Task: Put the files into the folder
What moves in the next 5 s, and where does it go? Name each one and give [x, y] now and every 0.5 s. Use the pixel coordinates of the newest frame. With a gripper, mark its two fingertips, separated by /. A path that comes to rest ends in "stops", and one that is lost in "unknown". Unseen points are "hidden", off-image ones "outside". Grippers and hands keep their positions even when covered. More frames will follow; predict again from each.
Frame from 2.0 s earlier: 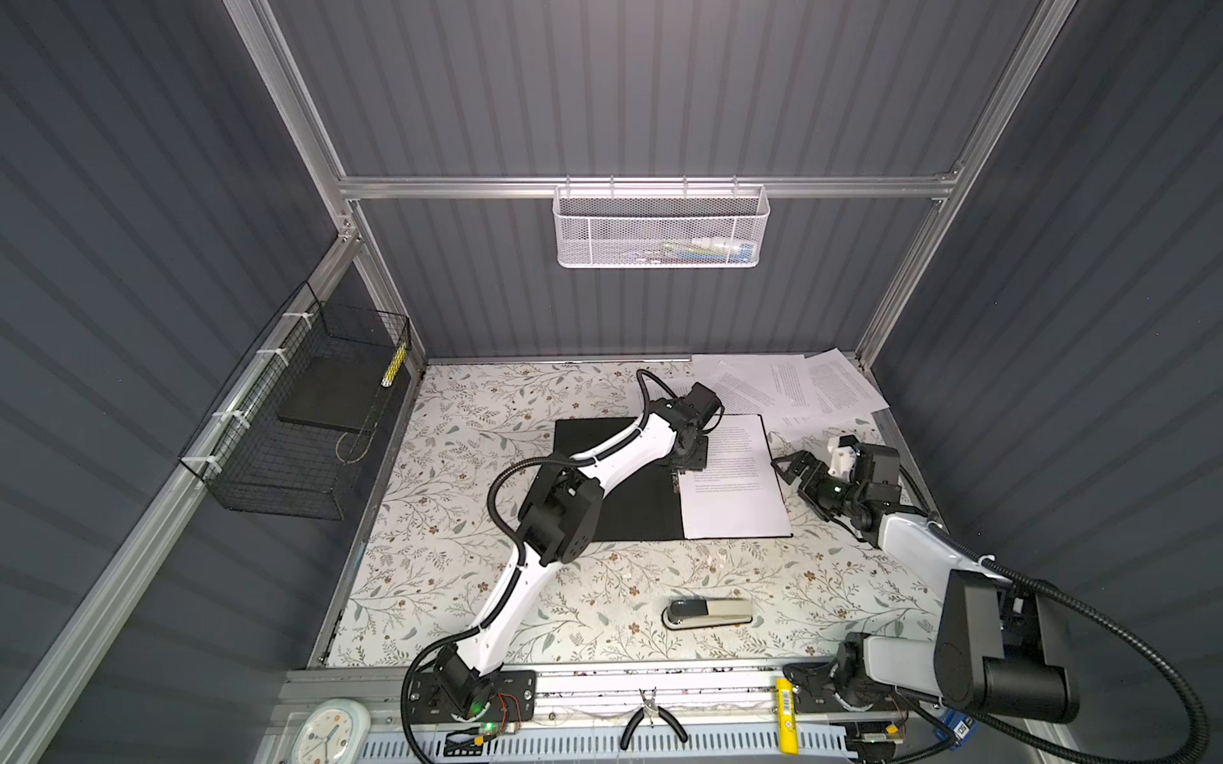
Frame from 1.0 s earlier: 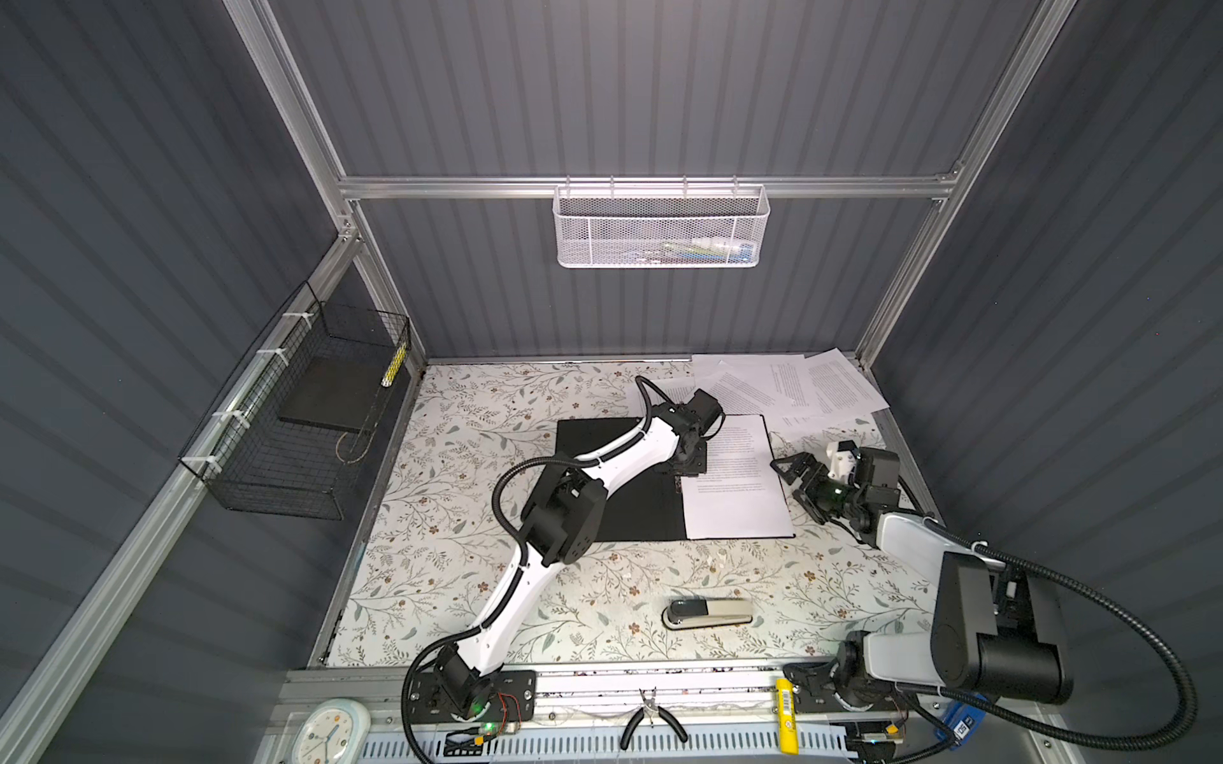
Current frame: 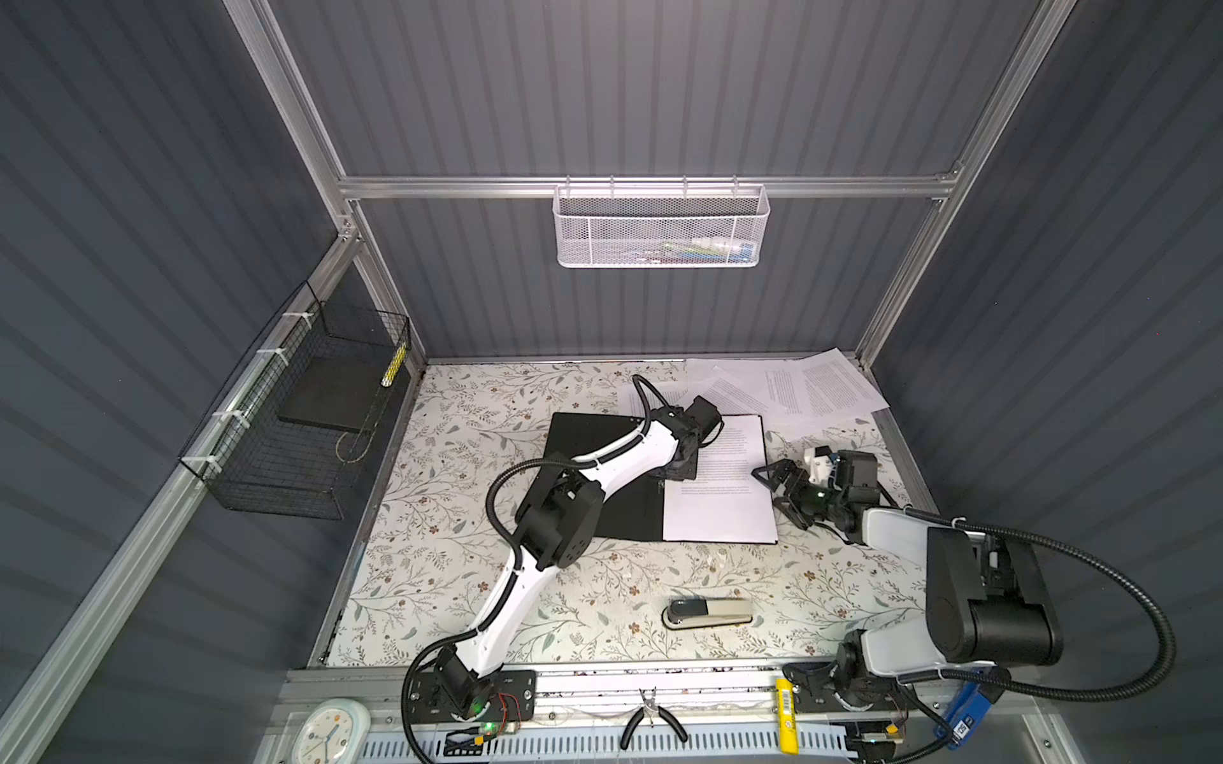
open black folder: [657, 478] [626, 484] [590, 494] [554, 501] [543, 504] stops
printed white paper sheet: [749, 411] [733, 416] [709, 428] [694, 436] [690, 440] [697, 451] [723, 471] [738, 484] [738, 493] [734, 502] [729, 506]
printed white paper sheet: [684, 411] [673, 413] [662, 417] stops
robot's left gripper: [663, 469]/[670, 470] [622, 483]/[630, 484] [597, 480]/[605, 481] [553, 494]/[561, 495] [553, 493]/[561, 494] [540, 491]/[567, 492] [590, 457]/[635, 458] [711, 479]/[751, 493] [707, 498]/[746, 512] [685, 518]/[724, 534] [684, 517]/[722, 534]
robot's right gripper: [753, 473]/[773, 501] [739, 466]/[759, 493] [726, 452]/[749, 476] [684, 433]/[710, 454] [669, 444]/[696, 467] [674, 449]/[702, 475] [733, 472]/[756, 506] [785, 449]/[811, 480] [780, 429]/[808, 460] [777, 438]/[809, 466] [759, 445]/[795, 468]

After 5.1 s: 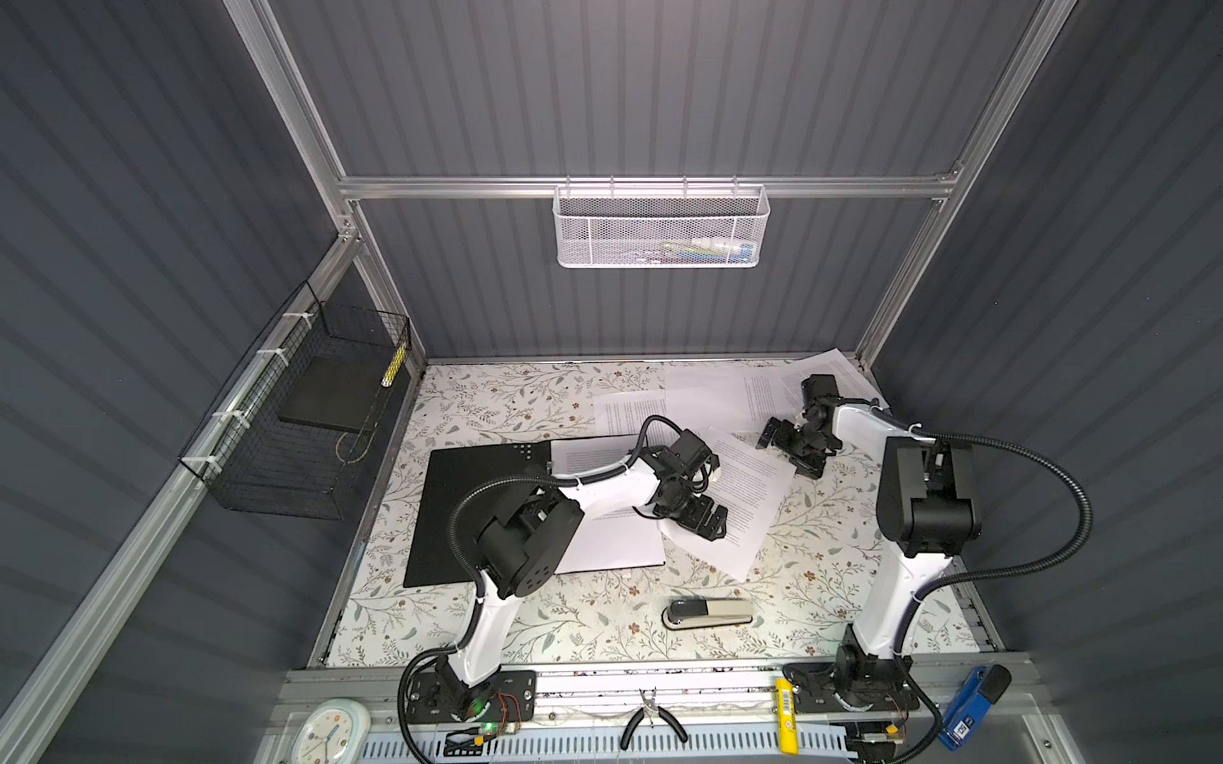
printed white paper sheet: [728, 506] [715, 497] [709, 481] [711, 474] [716, 477] [717, 474] [717, 473] [718, 467] [705, 458] [642, 452] [617, 484]
robot's left gripper: [684, 517]/[723, 534] [684, 517]/[723, 534] [685, 517]/[723, 534] [684, 516]/[722, 533] [681, 513]/[719, 529] [680, 513]/[719, 529] [681, 513]/[719, 528] [681, 513]/[719, 525] [685, 430]/[724, 444] [576, 441]/[628, 457] [554, 469]/[605, 488]
robot's right gripper: [756, 447]/[793, 470] [732, 457]/[761, 484] [717, 466]/[741, 491] [716, 485]/[738, 507] [720, 487]/[743, 499] [713, 490]/[729, 498] [722, 486]/[735, 494] [731, 490]/[732, 491] [754, 447]/[755, 448] [636, 440]/[637, 440] [654, 476]/[655, 476]

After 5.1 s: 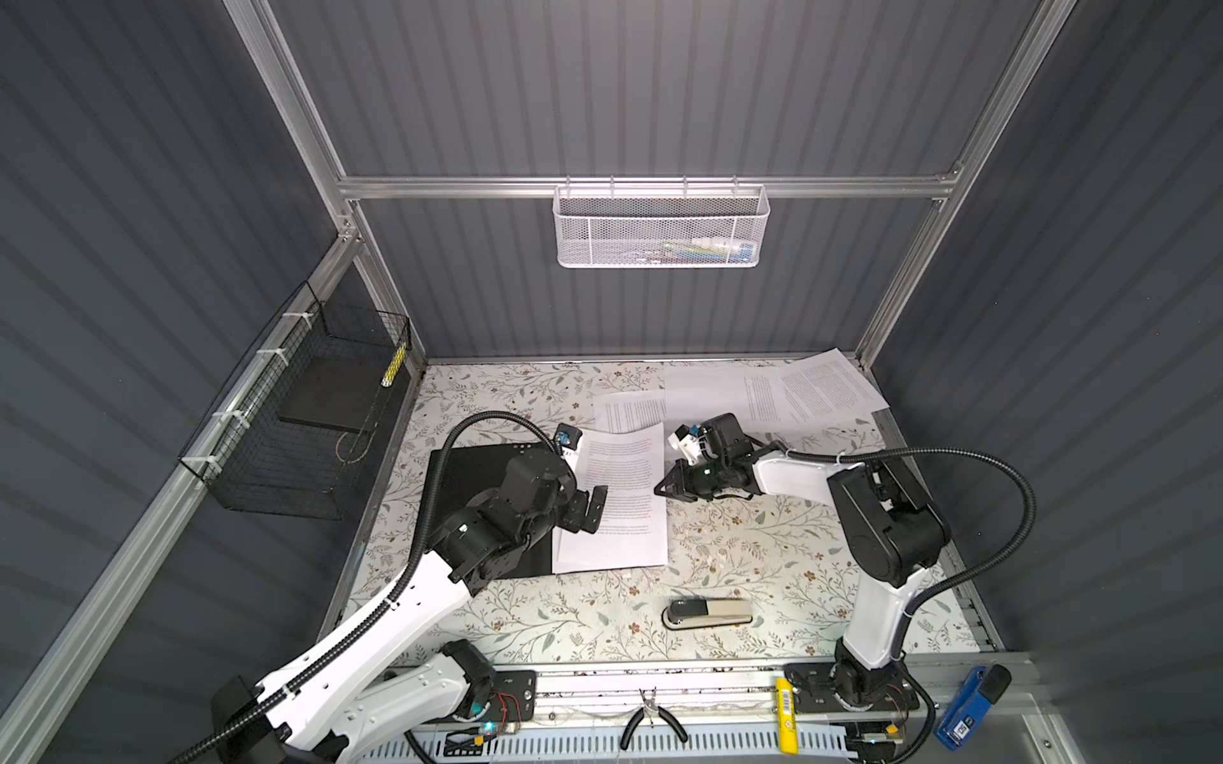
printed white paper sheet: [654, 420] [654, 420] [654, 420] [654, 420] [654, 420] [654, 420] [656, 422] [673, 431] [693, 441] [720, 451] [720, 451]
robot's left gripper: [555, 470]/[605, 490] [560, 473]/[610, 494] [561, 473]/[610, 494] [561, 473]/[610, 495] [562, 473]/[611, 495] [563, 474]/[611, 495] [563, 474]/[611, 496] [562, 473]/[611, 495] [562, 473]/[610, 495] [562, 473]/[610, 495] [592, 490]/[634, 516]
robot's right gripper: [654, 491]/[655, 492] [643, 483]/[644, 483] [636, 485]/[637, 485] [633, 489]/[634, 489] [632, 489]/[633, 489] [621, 487]/[645, 488] [657, 450]/[693, 456] [665, 422]/[700, 436] [688, 435]/[721, 456] [773, 461]/[807, 492] [671, 439]/[705, 456]

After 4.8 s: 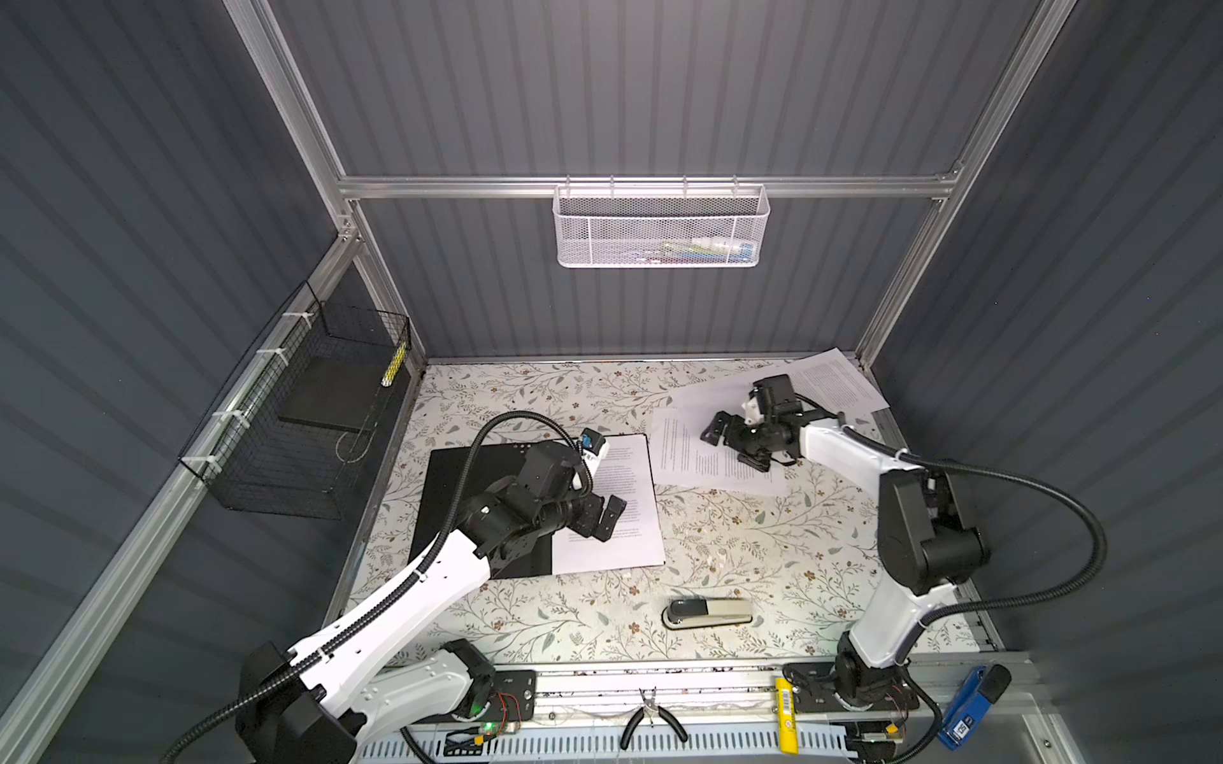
printed white paper sheet: [720, 451] [720, 452] [740, 472] [766, 491] [775, 497] [775, 495] stops
printed white paper sheet: [738, 407] [738, 407] [747, 411] [761, 414] stops
robot's left gripper: [579, 482]/[624, 506] [597, 494]/[637, 520] [613, 477]/[654, 500] [687, 486]/[726, 504] [726, 501]/[763, 517] [716, 495]/[753, 511] stops
robot's right gripper: [702, 437]/[737, 456] [647, 450]/[681, 465] [676, 469]/[711, 488] [766, 478]/[797, 510] [816, 466]/[843, 502] [827, 459]/[855, 496] [818, 459]/[853, 491] [799, 455]/[833, 485] [771, 456]/[795, 490] [760, 467]/[777, 505] [769, 470]/[781, 502]

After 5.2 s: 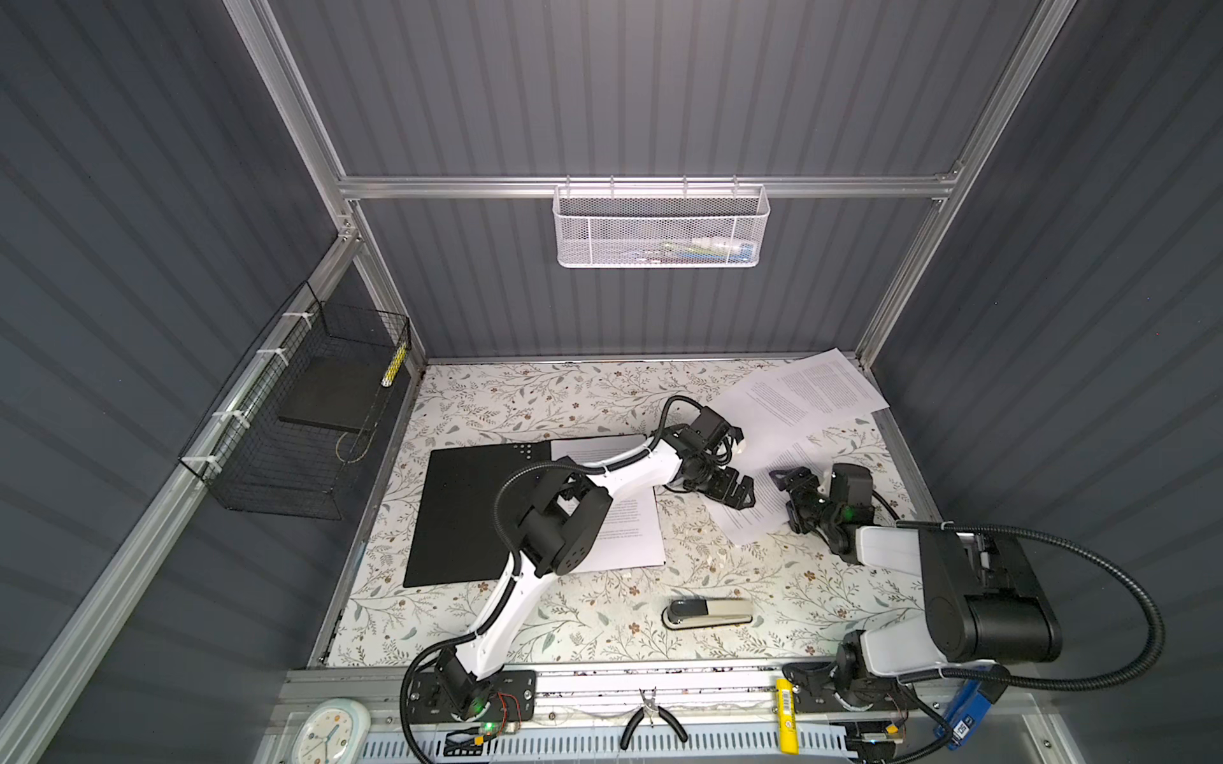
printed white paper sheet: [768, 487] [769, 487] [770, 487] [780, 482] [807, 465] [772, 434] [669, 431] [637, 462] [624, 487] [611, 490] [606, 491]
robot's left gripper: [716, 491]/[753, 504] [715, 489]/[751, 502] [715, 489]/[752, 502] [719, 489]/[756, 500] [726, 408]/[766, 426] [659, 413]/[705, 433] [602, 445]/[650, 471] [592, 473]/[638, 500] [599, 472]/[644, 500] [577, 474]/[624, 493] [569, 480]/[617, 498]
robot's right gripper: [771, 474]/[780, 502] [779, 481]/[782, 499] [785, 494]/[787, 503] [788, 499]/[789, 501] [832, 444]/[833, 445] [771, 417]/[772, 418] [663, 417]/[664, 417] [665, 474]/[666, 474] [648, 480]/[649, 480] [630, 476]/[631, 476] [624, 481]/[625, 481]

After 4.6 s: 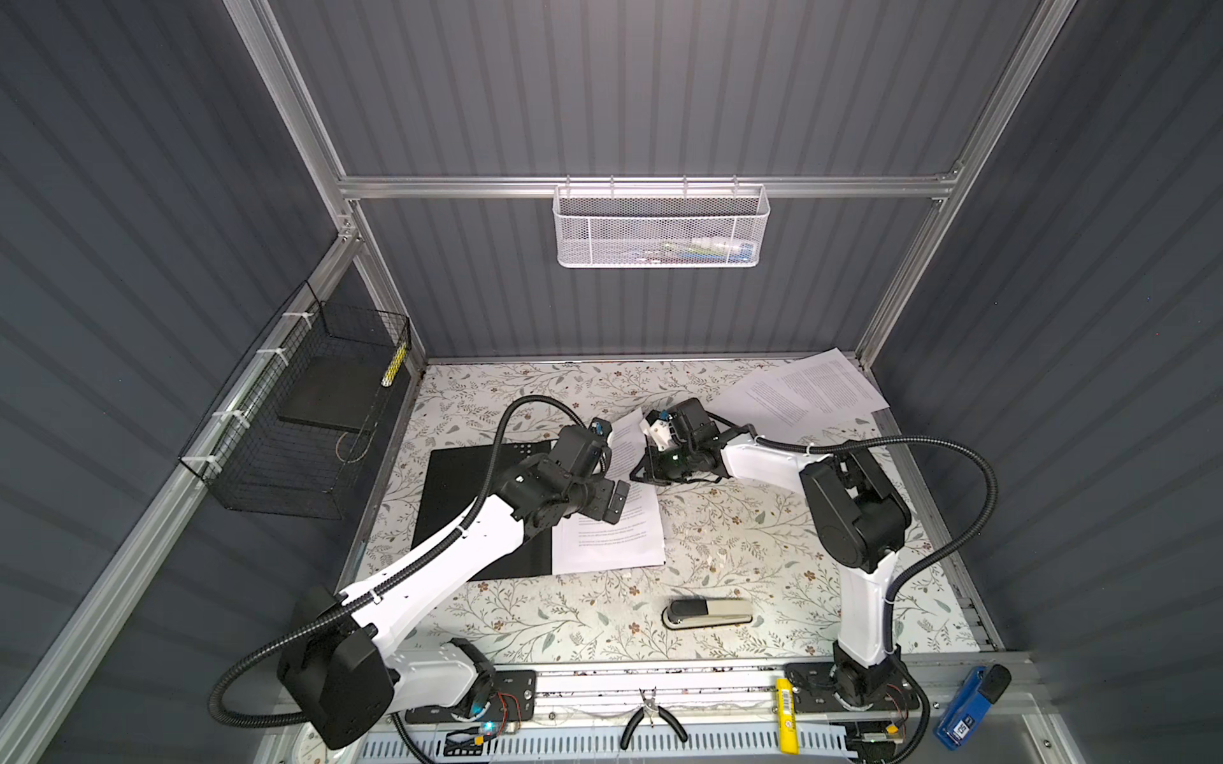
printed white paper sheet: [766, 414] [766, 414] [766, 414] [766, 414] [766, 414] [766, 414] [764, 417] [750, 433] [744, 458] [736, 502] [740, 502]
robot's left gripper: [575, 476]/[623, 495] [569, 480]/[616, 498] [568, 481]/[615, 498] [568, 481]/[615, 498] [569, 481]/[616, 499] [569, 481]/[616, 499] [570, 482]/[617, 499] [571, 482]/[617, 500] [574, 483]/[620, 501] [619, 485]/[663, 500] [692, 492]/[733, 505]
robot's right gripper: [629, 477]/[630, 478] [623, 480]/[624, 481] [620, 482]/[621, 483] [619, 485]/[619, 485] [616, 486]/[621, 487] [615, 481]/[631, 483] [690, 436]/[728, 450] [701, 422]/[736, 441] [703, 450]/[735, 474] [712, 481]/[745, 508] [790, 449]/[822, 480]

